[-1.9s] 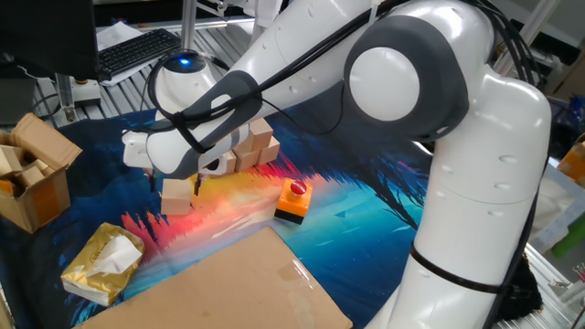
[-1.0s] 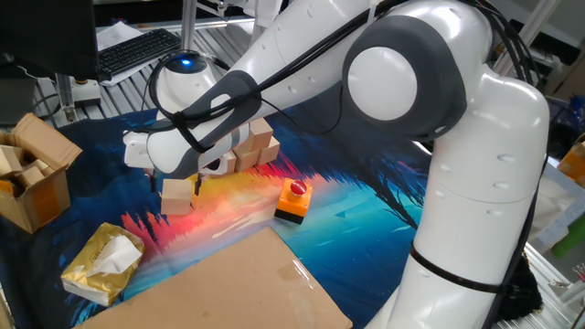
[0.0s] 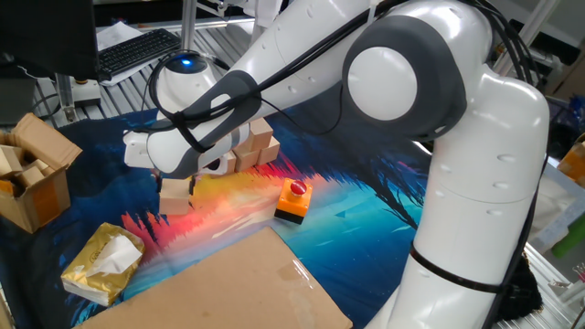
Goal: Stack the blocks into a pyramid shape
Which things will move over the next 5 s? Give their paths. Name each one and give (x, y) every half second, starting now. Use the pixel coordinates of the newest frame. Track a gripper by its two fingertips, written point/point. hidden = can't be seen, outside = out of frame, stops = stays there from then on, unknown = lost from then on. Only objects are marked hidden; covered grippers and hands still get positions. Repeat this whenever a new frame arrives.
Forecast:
wooden cube block: (175, 196) (176, 192) (177, 187) (178, 183) (182, 178) (195, 163) (203, 155) (216, 146) (231, 137) (239, 131) (239, 131)
gripper: (194, 193)/(156, 191) (194, 193)/(156, 191) (188, 192)/(163, 191) (192, 179)/(166, 176) (195, 175)/(170, 172) (208, 162)/(185, 155) (215, 154)/(194, 144) (227, 147)/(209, 134) (240, 139)/(226, 125) (248, 133)/(237, 118) (248, 132)/(238, 117)

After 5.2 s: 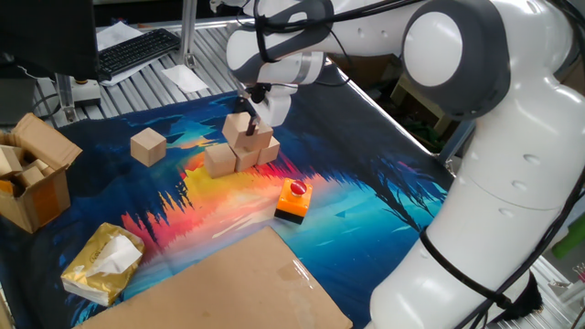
wooden cube block: (239, 131) (237, 132) (235, 134) (235, 137) (235, 141) stops
gripper: (247, 133)/(237, 118) (245, 135)/(234, 119) (243, 136)/(232, 121) (244, 143)/(233, 127) (243, 144)/(232, 129) (244, 144)/(232, 129) (244, 145)/(232, 129) (244, 145)/(232, 130) (244, 146)/(232, 130) (244, 146)/(232, 130) (248, 149)/(229, 126)

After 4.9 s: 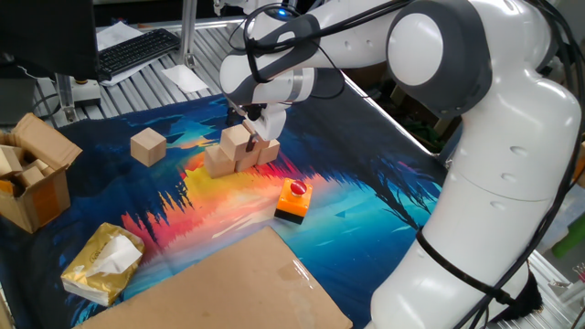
gripper: (247, 150)/(229, 127) (250, 145)/(229, 123) (247, 144)/(220, 124) (237, 147)/(206, 129) (215, 152)/(183, 134) (190, 149)/(158, 132) (180, 144)/(150, 127) (177, 145)/(148, 127) (178, 144)/(148, 128) (176, 145)/(145, 128) (169, 142)/(140, 124)

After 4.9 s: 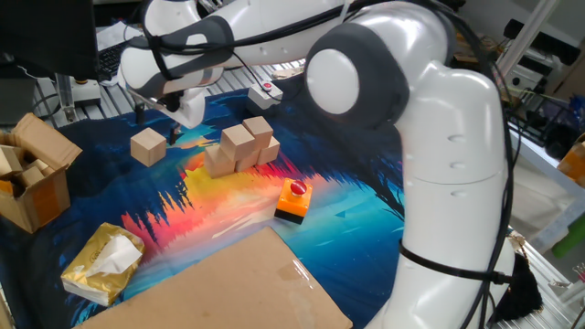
gripper: (170, 142)/(141, 125) (169, 143)/(140, 126) (162, 142)/(135, 123) (161, 144)/(134, 126) (160, 145)/(133, 127) (160, 147)/(134, 129) (161, 148)/(135, 130) (163, 151)/(136, 134) stops

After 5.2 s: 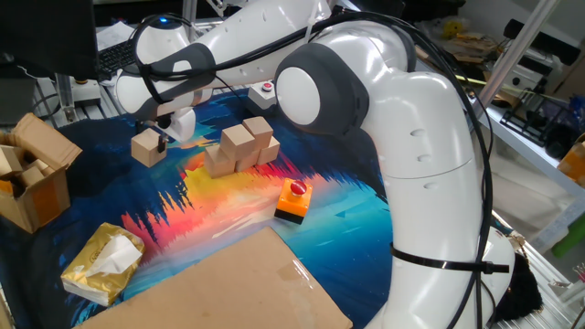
wooden cube block: (149, 147) (153, 143) (162, 133) (169, 128) (182, 118) (195, 109) (198, 107) (201, 106) (216, 102) (229, 103) (237, 107)
gripper: (160, 150)/(140, 137) (164, 144)/(145, 133) (173, 132)/(152, 124) (182, 126)/(159, 121) (193, 118)/(170, 116) (206, 105)/(183, 105) (207, 105)/(184, 104) (213, 101)/(190, 102) (229, 96)/(208, 97) (242, 101)/(222, 103) (248, 103)/(230, 107)

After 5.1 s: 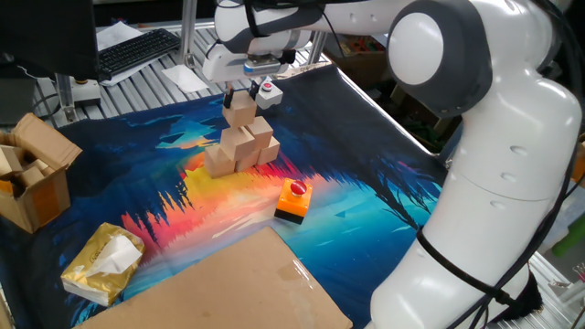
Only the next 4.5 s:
wooden cube block: (239, 108) (239, 110) (239, 110) (245, 110) (250, 116) (251, 119) stops
gripper: (249, 104)/(230, 107) (248, 105)/(229, 108) (248, 105)/(229, 107) (255, 105)/(236, 108) (260, 111)/(241, 115) stops

